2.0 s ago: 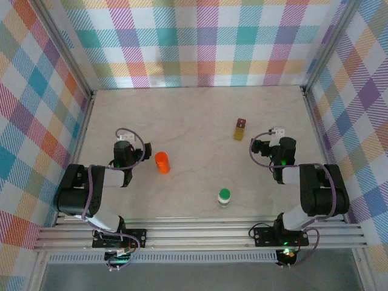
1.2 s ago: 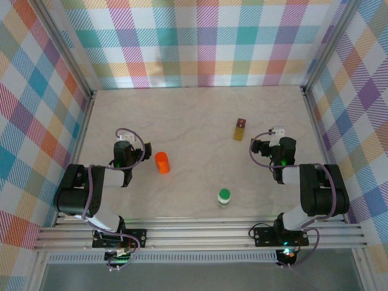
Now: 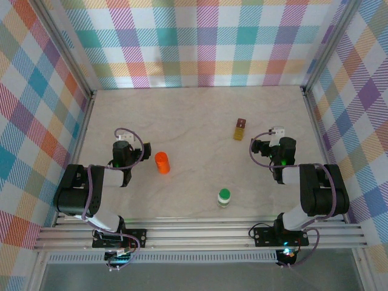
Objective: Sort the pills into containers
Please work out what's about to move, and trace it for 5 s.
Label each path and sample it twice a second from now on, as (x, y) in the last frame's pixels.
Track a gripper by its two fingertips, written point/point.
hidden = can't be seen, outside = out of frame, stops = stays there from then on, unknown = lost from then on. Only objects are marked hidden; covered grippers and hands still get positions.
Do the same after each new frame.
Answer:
red and yellow pill organizer: (239, 129) (239, 129) (239, 129) (239, 129) (239, 129) (238, 129) (237, 129) (236, 128) (235, 128) (233, 129) (226, 130)
robot's left gripper: (125, 145)/(145, 144) (125, 145)/(145, 144) (123, 141)/(143, 139) (120, 141)/(141, 139) (118, 135)/(138, 128) (126, 139)/(145, 130) (126, 140)/(144, 131) (126, 140)/(144, 131) (137, 139)/(155, 132) (141, 136)/(160, 130) (143, 135)/(162, 130)
robot's right gripper: (255, 138)/(275, 137) (255, 138)/(275, 137) (255, 138)/(275, 137) (259, 134)/(279, 136) (254, 124)/(272, 132) (234, 124)/(251, 131) (214, 128)/(230, 134) (236, 120)/(251, 125) (239, 122)/(249, 124) (237, 124)/(246, 126) (231, 128)/(238, 131)

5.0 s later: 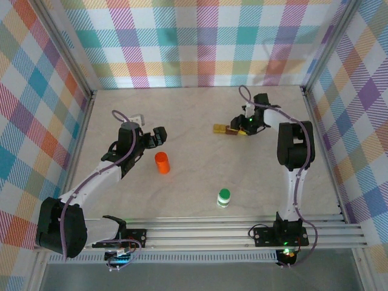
red and yellow pill organizer: (226, 130) (212, 130) (211, 130) (209, 130) (208, 131) (210, 138) (210, 141) stops
robot's left gripper: (143, 135)/(162, 130) (147, 135)/(165, 130) (153, 134)/(171, 129) (163, 131)/(177, 126) (159, 133)/(174, 129) (161, 135)/(175, 132) (170, 131)/(185, 132) (183, 123)/(196, 134) (191, 127)/(199, 140) (195, 129)/(200, 140) (193, 137)/(198, 148)
robot's right gripper: (230, 128)/(237, 131) (221, 128)/(229, 129) (212, 131)/(219, 132) (207, 127)/(215, 127) (208, 121)/(217, 121) (209, 129)/(216, 128) (212, 132)/(220, 132) (218, 136)/(227, 137) (216, 141)/(224, 142) (215, 140)/(221, 141) (214, 140)/(219, 141)

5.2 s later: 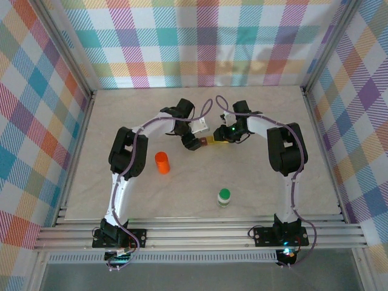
robot's left gripper: (194, 136)/(198, 147) (195, 139)/(198, 148) (196, 142)/(198, 148) (196, 143)/(198, 148) (196, 143)/(199, 148) (194, 138)/(198, 143) (191, 128)/(197, 134) (189, 130)/(195, 136) (187, 114)/(194, 119) (154, 111)/(166, 112) (118, 147)/(132, 142)
robot's right gripper: (214, 140)/(219, 141) (213, 139)/(218, 140) (212, 138)/(219, 139) (212, 138)/(218, 139) (212, 140)/(218, 140) (213, 139)/(218, 139) (213, 139)/(218, 139) (212, 139)/(218, 139) (213, 137)/(220, 138) (211, 122)/(220, 122) (182, 143)/(194, 135)

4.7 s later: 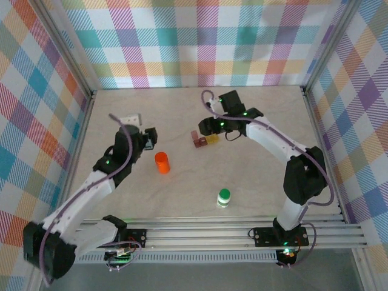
orange pill bottle: (162, 163) (162, 163) (166, 161) (173, 159) (196, 140) (204, 142) (197, 143) (196, 143) (196, 143) (196, 144) (194, 137)
robot's left gripper: (138, 130)/(151, 129) (112, 155)/(125, 149) (110, 160)/(123, 154) (111, 161)/(124, 155) (146, 145)/(158, 144) (184, 142)/(191, 150) (194, 145)/(198, 156) (198, 147)/(201, 159) (198, 146)/(200, 158) (198, 148)/(200, 159) (194, 139)/(199, 148)
robot's right gripper: (201, 129)/(212, 125) (164, 148)/(176, 138) (155, 161)/(167, 150) (159, 161)/(167, 153) (193, 134)/(202, 130) (203, 138)/(209, 133) (199, 142)/(204, 137) (195, 142)/(199, 137) (195, 143)/(199, 138) (197, 144)/(201, 138) (201, 127)/(214, 123)

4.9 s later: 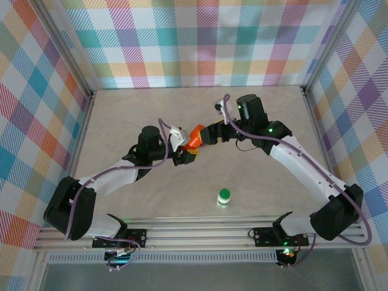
orange pill bottle: (194, 138) (193, 135) (193, 136) (195, 137) (196, 143) (194, 140) (189, 134) (187, 131) (187, 132) (190, 136) (194, 147)
robot's left gripper: (195, 142)/(199, 152) (194, 137)/(200, 145) (194, 137)/(200, 146) (196, 139)/(201, 148) (198, 146)/(200, 157) (196, 147)/(199, 158) (186, 135)/(193, 144) (184, 133)/(192, 141) (184, 133)/(192, 141) (189, 138)/(195, 148) (194, 149)/(197, 160)
robot's right gripper: (200, 133)/(212, 127) (193, 122)/(208, 123) (193, 123)/(201, 124) (196, 128)/(202, 127) (198, 143)/(200, 134) (197, 145)/(201, 127) (198, 113)/(214, 112) (185, 117)/(201, 118) (185, 121)/(193, 122) (191, 131)/(195, 127) (200, 149)/(199, 140)

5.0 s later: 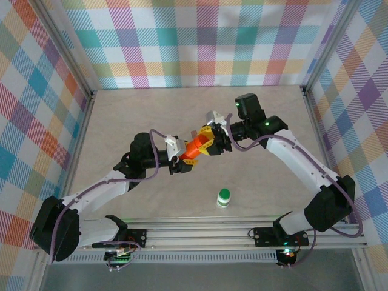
orange pill bottle: (194, 147) (195, 149) (190, 139) (187, 133) (185, 131) (185, 133) (189, 142) (193, 151) (193, 151) (189, 141) (187, 134)
robot's left gripper: (194, 149)/(197, 160) (195, 149)/(197, 161) (191, 146)/(195, 157) (181, 133)/(189, 142) (180, 132)/(189, 140) (181, 131)/(189, 140) (190, 146)/(194, 157) (194, 152)/(195, 164) (194, 154)/(195, 166) (187, 144)/(192, 155) (181, 135)/(189, 145)
robot's right gripper: (200, 149)/(199, 140) (203, 152)/(198, 136) (199, 142)/(201, 121) (188, 120)/(204, 119) (183, 120)/(197, 120) (182, 120)/(190, 121) (195, 146)/(195, 138) (201, 155)/(198, 145) (204, 161)/(197, 140) (197, 138)/(203, 118) (181, 119)/(196, 117)

